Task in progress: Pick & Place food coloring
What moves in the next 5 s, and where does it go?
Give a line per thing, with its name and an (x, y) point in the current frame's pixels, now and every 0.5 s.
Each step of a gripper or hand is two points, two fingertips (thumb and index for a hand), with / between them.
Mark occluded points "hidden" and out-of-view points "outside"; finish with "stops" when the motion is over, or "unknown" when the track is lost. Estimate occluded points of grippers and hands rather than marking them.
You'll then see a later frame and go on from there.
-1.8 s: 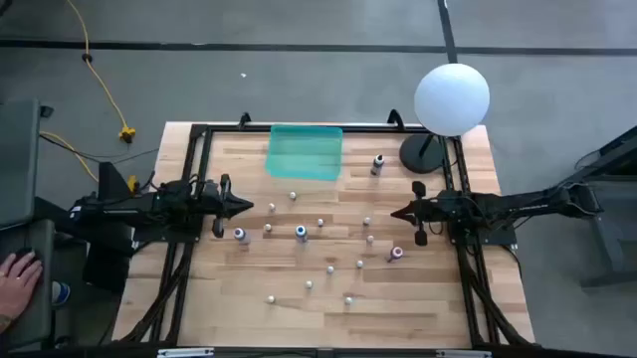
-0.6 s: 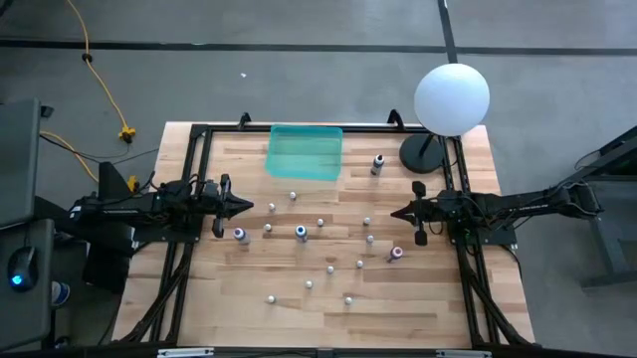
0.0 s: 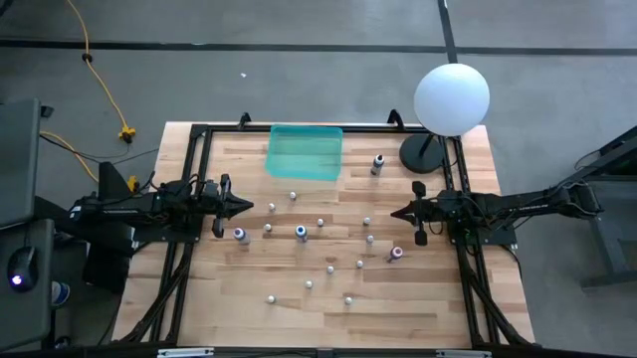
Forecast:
left gripper: (254, 206)/(254, 204) (254, 206)/(254, 204) (254, 206)/(254, 204) (254, 206)/(254, 204) (246, 192)/(246, 190) (236, 182)/(236, 178) (226, 172)/(226, 167) (224, 184)/(224, 172) (224, 208)/(224, 188) (219, 223)/(219, 204) (224, 242)/(231, 224)

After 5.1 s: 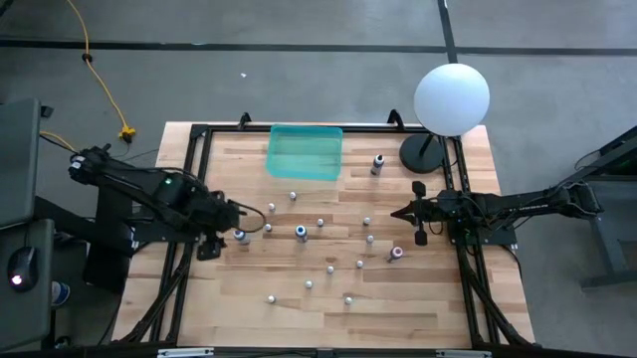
purple food coloring bottle: (242, 237) (242, 237) (242, 237) (242, 237) (242, 237) (242, 237) (243, 235) (246, 233) (249, 230) (274, 205) (302, 163)
left gripper: (226, 246)/(234, 228) (231, 244)/(243, 227) (235, 244)/(245, 228) (238, 244)/(248, 228) (239, 243)/(248, 229) (239, 241)/(247, 231) (241, 239)/(247, 230) (243, 236)/(248, 227) (246, 233)/(251, 224) (272, 208)/(276, 199) (305, 162)/(305, 152)

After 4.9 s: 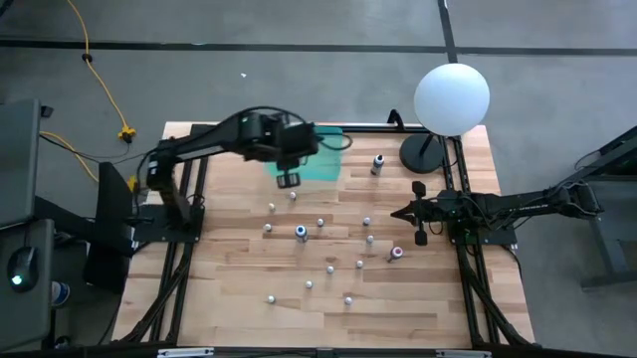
purple food coloring bottle: (302, 163) hidden hidden hidden hidden hidden hidden hidden (332, 142) stops
left gripper: (303, 166)/(303, 156) (317, 144)/(315, 134) (310, 121)/(304, 113) (322, 134)/(315, 127) (329, 141)/(322, 134) (334, 143)/(327, 136) (335, 144)/(328, 137) (336, 146)/(328, 137) (336, 144)/(327, 130) (352, 136)/(343, 122) (372, 149)/(366, 133)
hand on the right: outside outside (267, 355)/(302, 351) (287, 348)/(324, 343) (298, 343)/(336, 340) (303, 340)/(341, 339) (305, 337)/(341, 338) (307, 334)/(342, 338) (303, 330)/(340, 341) (319, 338)/(344, 347) (345, 352)/(365, 353)

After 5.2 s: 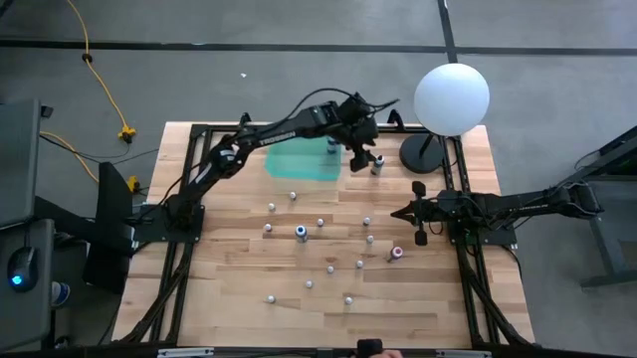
black food coloring bottle: (377, 165) (377, 165) (377, 165) (377, 165) (378, 165) (378, 164) (378, 162) (376, 151) (362, 145) (341, 144) (320, 142)
left gripper: (378, 159)/(375, 142) (381, 167)/(377, 149) (380, 170)/(378, 153) (380, 170)/(378, 153) (380, 169)/(378, 155) (380, 168)/(378, 156) (380, 165)/(378, 155) (378, 154)/(376, 144) (364, 148)/(362, 138) (342, 147)/(340, 137) (321, 146)/(320, 136)
hand on the right: (354, 356)/(376, 355) (355, 354)/(386, 355) (358, 356)/(394, 355) (358, 356)/(394, 355) (358, 356)/(395, 355) (358, 356)/(395, 356) (358, 356)/(395, 356) outside outside outside outside

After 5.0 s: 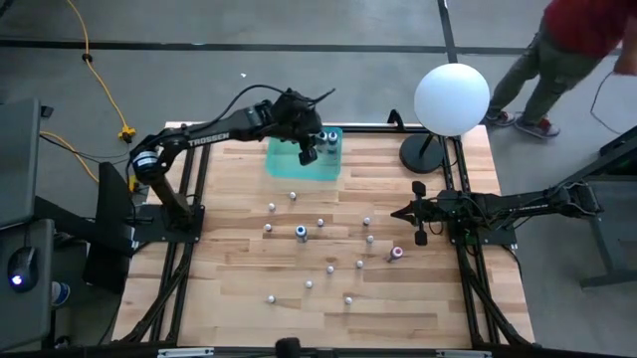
black food coloring bottle: (320, 142) (320, 144) (326, 146) (331, 148) stops
left gripper: (321, 146)/(320, 136) (322, 147)/(318, 138) (328, 149)/(323, 141) (333, 151)/(328, 143) (334, 152)/(328, 143) (335, 153)/(328, 143) (335, 152)/(328, 141) (330, 148)/(323, 133) (332, 163)/(330, 146) (329, 199)/(332, 180) (320, 239)/(327, 219)
hand on the right: outside (281, 356)/(304, 354) (291, 356)/(318, 356) (295, 356)/(321, 353) (296, 354)/(322, 353) (296, 352)/(322, 353) (296, 350)/(322, 354) outside outside outside outside

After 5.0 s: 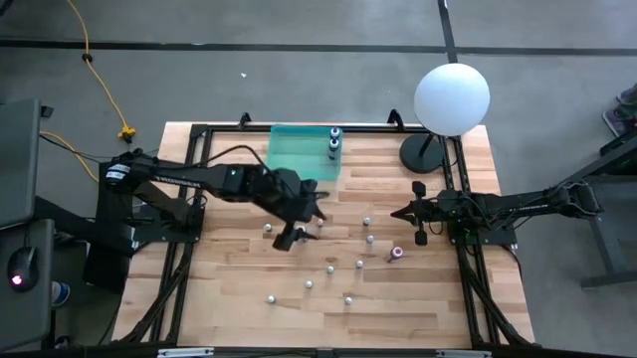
left gripper: (320, 239)/(327, 219) (320, 246)/(329, 226) (365, 256)/(373, 237) (391, 257)/(395, 240) (392, 257)/(396, 241) (395, 260)/(398, 244) (397, 261)/(400, 244) (399, 261)/(401, 244) (396, 259)/(399, 247) (395, 257)/(398, 246) (390, 255)/(397, 244)

